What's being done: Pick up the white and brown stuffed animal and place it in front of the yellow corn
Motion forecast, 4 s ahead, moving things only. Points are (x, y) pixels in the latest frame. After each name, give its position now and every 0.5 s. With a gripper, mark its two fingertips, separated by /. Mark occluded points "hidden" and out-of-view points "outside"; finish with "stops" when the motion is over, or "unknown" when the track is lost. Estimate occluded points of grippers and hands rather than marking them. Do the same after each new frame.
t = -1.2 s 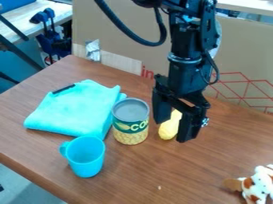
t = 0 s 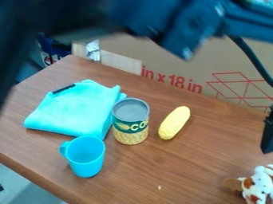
white and brown stuffed animal: (259, 186) (253, 188) (248, 186) (242, 177) (225, 153) (202, 138) (190, 142) (191, 159) (186, 163)
black robot gripper: (267, 152)/(271, 170) (259, 169)/(271, 186) (259, 178)/(271, 191) (267, 176)/(271, 181) (251, 153)/(258, 155) (226, 134)/(233, 136) (210, 136)/(218, 138) (214, 148)/(225, 154) (216, 135)/(238, 152)

